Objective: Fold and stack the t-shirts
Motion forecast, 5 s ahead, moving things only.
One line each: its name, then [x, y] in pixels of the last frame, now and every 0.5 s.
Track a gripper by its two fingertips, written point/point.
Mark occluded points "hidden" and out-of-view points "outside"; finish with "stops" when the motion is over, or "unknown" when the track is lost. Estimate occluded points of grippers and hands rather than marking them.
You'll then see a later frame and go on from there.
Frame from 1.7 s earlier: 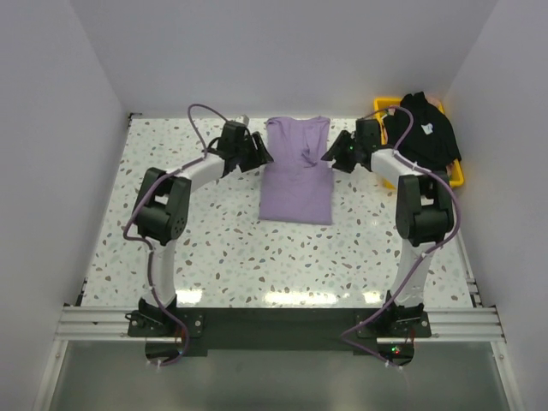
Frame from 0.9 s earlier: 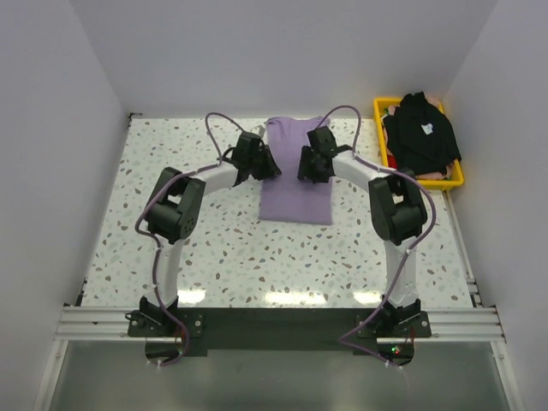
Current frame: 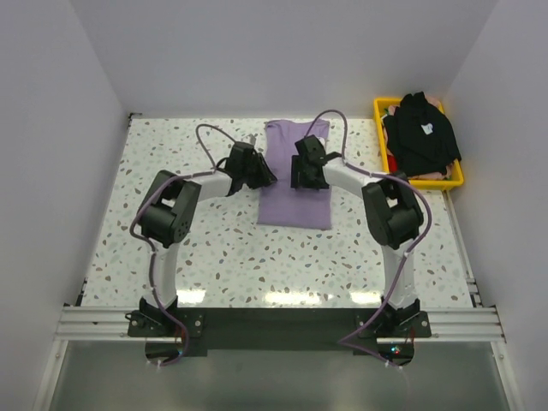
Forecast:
purple t-shirt: [295, 175] [294, 210] [292, 227] [292, 231] [292, 231] [294, 233] stops
robot's left gripper: [271, 182]/[276, 180] [268, 219]/[273, 217] [249, 216]/[256, 214] [255, 162]/[261, 160] [258, 164]/[267, 163] [257, 178]/[266, 176] [259, 183]/[267, 179] [257, 184]/[261, 182] [261, 185]/[264, 183] [261, 181]/[261, 181] [266, 166]/[266, 166]
robot's right gripper: [296, 187]/[316, 187] [295, 225]/[315, 224] [292, 239]/[313, 236] [266, 215]/[283, 212] [258, 208]/[269, 206] [273, 216]/[274, 216] stops

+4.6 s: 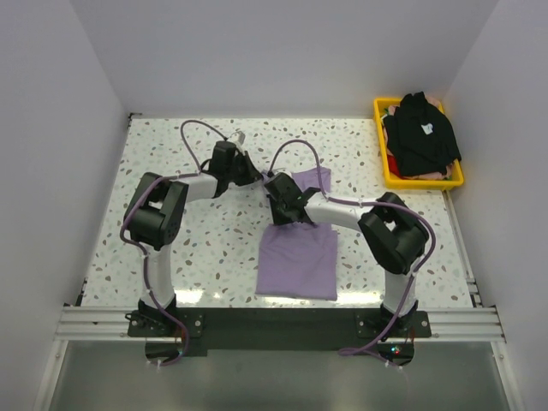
purple t-shirt: [297, 235] [298, 235] [299, 237] [300, 237] [300, 237] [299, 236] [298, 235] [298, 235] [298, 235] [298, 230] [297, 223]
robot's left gripper: [261, 176]/[261, 176] [267, 166]/[267, 166] [266, 150]/[270, 150] [247, 171]/[257, 167] [261, 172]/[265, 169] [275, 158]/[276, 157] [254, 147]/[262, 141] [261, 157]/[269, 153] [271, 166]/[274, 164] [275, 158]/[275, 158] [266, 147]/[273, 144]
robot's right gripper: [277, 220]/[277, 220] [275, 217]/[275, 217] [278, 218]/[278, 218] [278, 219]/[278, 219] [276, 217]/[276, 217] [271, 214]/[271, 214] [285, 175]/[297, 177] [327, 162]/[337, 167] [328, 172]/[332, 174] [330, 169]/[330, 169] [333, 158]/[334, 159]

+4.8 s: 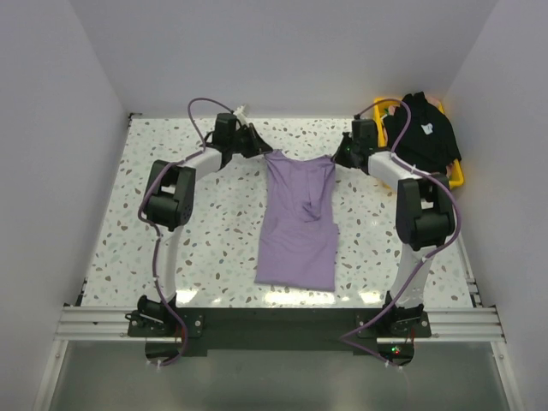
robot's left gripper: [271, 149]/[271, 149] [260, 140]/[271, 137] [266, 165]/[270, 164] [264, 179]/[271, 177] [266, 179]/[272, 177] [268, 179]/[274, 177] stops
robot's right gripper: [334, 159]/[334, 159] [328, 153]/[340, 158] [299, 147]/[308, 148] [285, 160]/[292, 159] [285, 161]/[292, 159] [283, 159]/[290, 158] [283, 162]/[290, 160] [285, 164]/[290, 162] [290, 163]/[290, 163] [297, 157]/[297, 157] [301, 158]/[301, 158]

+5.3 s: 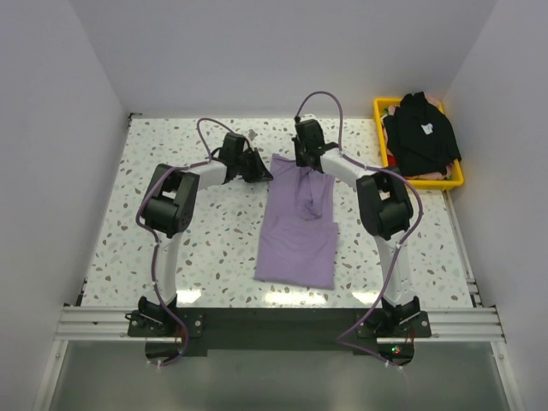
purple t-shirt: [297, 223] [297, 223] [297, 222] [297, 222] [297, 222] [297, 222] [297, 222] [297, 222] [297, 224] [299, 219] [299, 201]
robot's left gripper: [272, 177]/[272, 177] [271, 176]/[271, 176] [266, 169]/[271, 166] [247, 181]/[258, 177] [239, 239]/[252, 236] [243, 261]/[254, 260] [252, 270]/[261, 269] [260, 273]/[262, 273] [263, 275]/[263, 275] [272, 263]/[272, 263] [280, 197]/[280, 197]
robot's right gripper: [303, 159]/[303, 159] [306, 160]/[306, 160] [308, 159]/[314, 158] [316, 187]/[327, 188] [328, 241]/[341, 245] [328, 273]/[340, 278] [323, 281]/[333, 286] [325, 285]/[327, 286] [331, 275]/[332, 275] [333, 262]/[334, 262] [324, 196]/[325, 196]

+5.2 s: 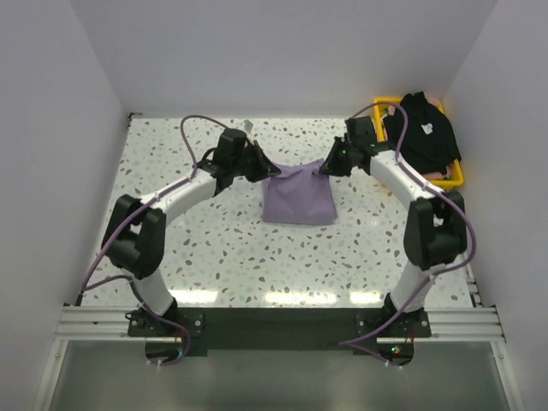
purple t-shirt: [299, 194] [295, 182] [295, 181] [295, 181] [295, 181] [295, 180] [299, 178] [302, 176] [302, 176] [302, 176] [300, 191]
robot's left gripper: [279, 172]/[279, 172] [259, 160]/[267, 151] [254, 153]/[262, 149] [254, 153]/[263, 150] [255, 158]/[262, 155] [262, 154]/[262, 154] [264, 150]/[264, 150] [261, 152]/[268, 150] [273, 152]/[274, 152] [271, 153]/[273, 152] [257, 148]/[266, 145]
robot's right gripper: [320, 171]/[321, 172] [310, 155]/[319, 160] [311, 147]/[321, 149] [312, 151]/[321, 152] [311, 156]/[320, 156] [314, 155]/[314, 155] [325, 140]/[325, 140] [327, 148]/[339, 150] [311, 147]/[325, 149] [292, 176]/[306, 176] [285, 192]/[302, 191]

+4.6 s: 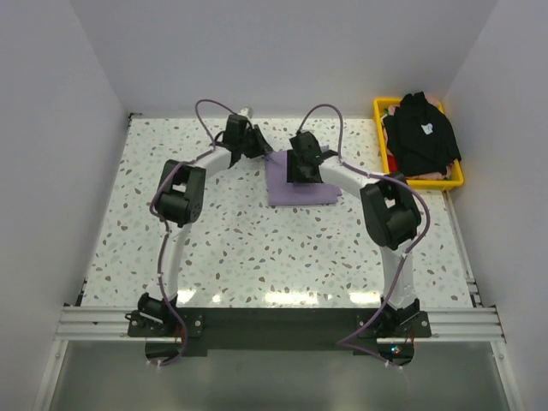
purple t-shirt: [302, 176] [299, 194] [299, 217] [301, 239] [301, 238] [301, 237] [301, 237] [301, 237] [294, 233] [243, 217] [194, 206]
robot's left gripper: [268, 151]/[272, 149] [255, 148]/[264, 145] [254, 182]/[263, 179] [261, 225]/[263, 224] [265, 247]/[265, 247] [262, 247]/[262, 247] [253, 237]/[268, 235] [259, 238]/[274, 236] [268, 233]/[277, 232] [250, 216]/[250, 216] [166, 217]/[166, 217]
robot's right gripper: [291, 179]/[307, 179] [284, 200]/[302, 198] [286, 247]/[304, 244] [284, 219]/[297, 218] [279, 209]/[288, 209] [292, 197]/[303, 198] [310, 216]/[321, 218] [326, 220]/[338, 222] [325, 219]/[334, 221] [314, 189]/[329, 193] [307, 189]/[322, 192]

